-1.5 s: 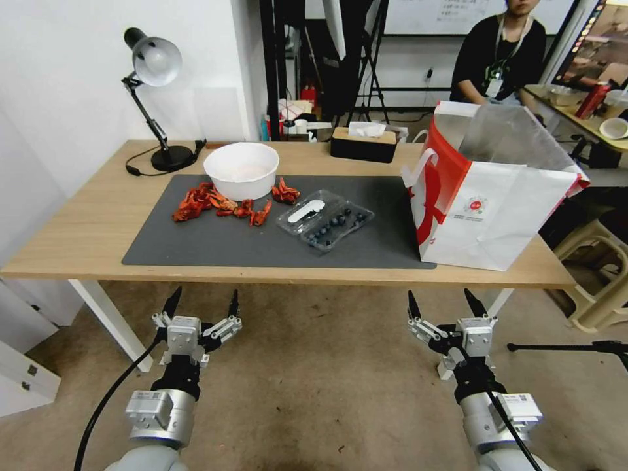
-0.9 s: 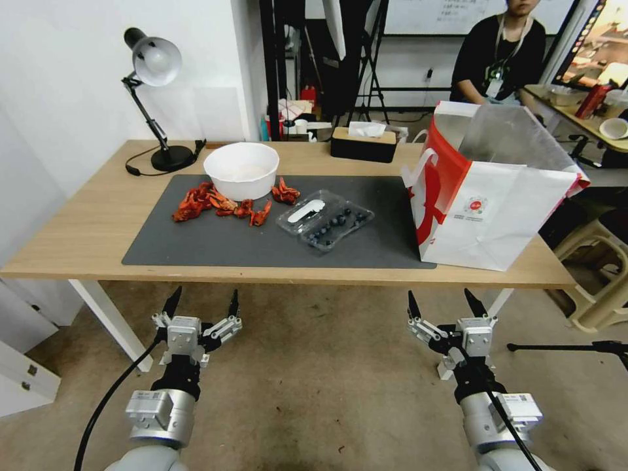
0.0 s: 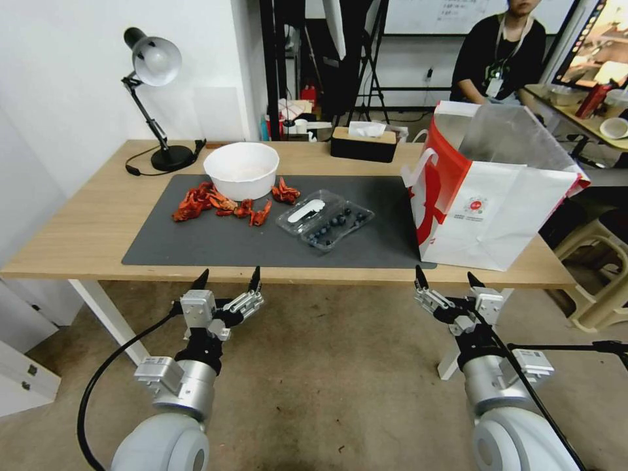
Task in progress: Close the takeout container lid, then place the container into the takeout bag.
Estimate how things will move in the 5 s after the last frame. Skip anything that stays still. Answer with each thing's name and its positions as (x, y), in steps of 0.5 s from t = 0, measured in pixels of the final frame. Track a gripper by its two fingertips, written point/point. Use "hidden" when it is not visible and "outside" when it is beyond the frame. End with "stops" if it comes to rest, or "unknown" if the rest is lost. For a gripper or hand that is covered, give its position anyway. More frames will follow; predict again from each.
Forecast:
robot's left gripper: (210, 271)/(259, 268) (206, 272)/(255, 268) (198, 275)/(247, 270) (196, 277)/(246, 272) (196, 279)/(246, 274) (198, 279)/(246, 273) (198, 279)/(246, 274) stops
robot's right gripper: (467, 273)/(418, 267) (430, 248)/(387, 241) (376, 243)/(337, 234) (367, 245)/(329, 236) (365, 249)/(328, 241) (373, 254)/(335, 245) (386, 253)/(349, 243) (401, 250)/(363, 239) (393, 222)/(356, 212) (428, 228)/(377, 235) (428, 288)/(377, 293)

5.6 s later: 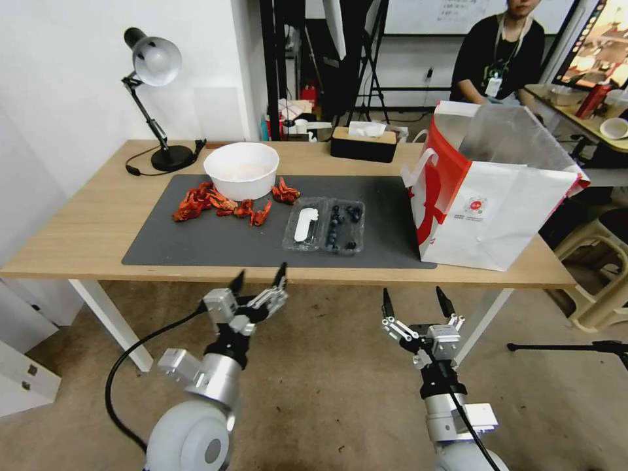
clear plastic blueberry container: (324, 225) (324, 225) (324, 225) (324, 225) (324, 223) (327, 221) (339, 220) (344, 221) (345, 222) stops
robot's left gripper: (254, 271)/(291, 264) (312, 264)/(325, 233) (320, 252)/(334, 219) (310, 256)/(326, 225) (305, 248)/(320, 218) (303, 229)/(325, 209) (317, 215)/(346, 206) (332, 226)/(351, 201) (331, 232)/(348, 214) (340, 225)/(347, 222) (348, 231)/(348, 231)
robot's right gripper: (437, 288)/(386, 290) (447, 288)/(396, 289) (455, 287)/(404, 286) (454, 284)/(403, 283) (454, 283)/(403, 282) (452, 283)/(401, 282) (452, 285)/(401, 284) (453, 286)/(402, 285) (452, 280)/(402, 277) (456, 269)/(412, 257) (446, 262)/(410, 243)

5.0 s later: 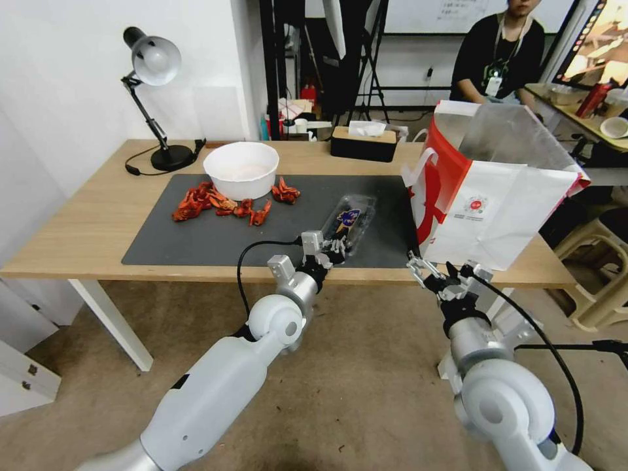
robot's left gripper: (348, 231)/(348, 231) (347, 234)/(347, 234) (346, 235)/(346, 235) (344, 237)/(344, 237) (343, 237)/(343, 237) (343, 236)/(343, 236) (337, 227)/(341, 228) (290, 219)/(315, 224) (229, 243)/(271, 250) (197, 268)/(242, 271) (194, 271)/(238, 274)
robot's right gripper: (446, 262)/(410, 243) (427, 250)/(398, 228) (404, 241)/(379, 217) (384, 240)/(360, 217) (371, 236)/(350, 217) (359, 233)/(351, 226) (358, 232)/(358, 232) (361, 234)/(361, 234) (362, 234)/(362, 234) (363, 234)/(363, 233) (357, 211)/(357, 211)

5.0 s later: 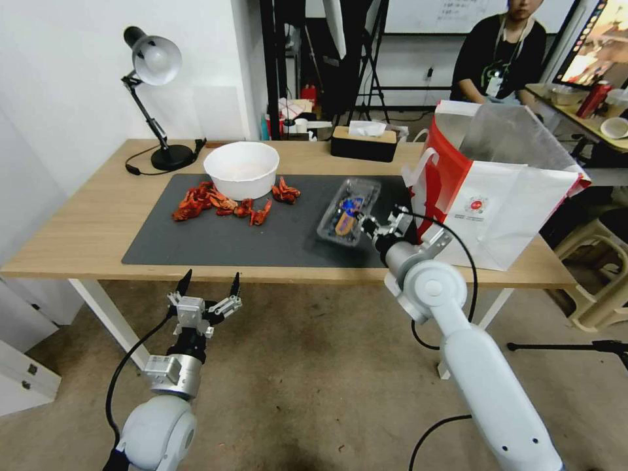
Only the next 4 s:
clear plastic blueberry container: (348, 212) (402, 119) (455, 117) (504, 128) hidden hidden hidden hidden hidden
robot's right gripper: (358, 211)/(357, 211) (416, 115)/(416, 115) (507, 85)/(507, 85) (520, 132)/(516, 128) (533, 125)/(516, 99) (482, 120)/(441, 112) (466, 213)/(411, 222) (449, 281)/(399, 283) (447, 281)/(398, 282)

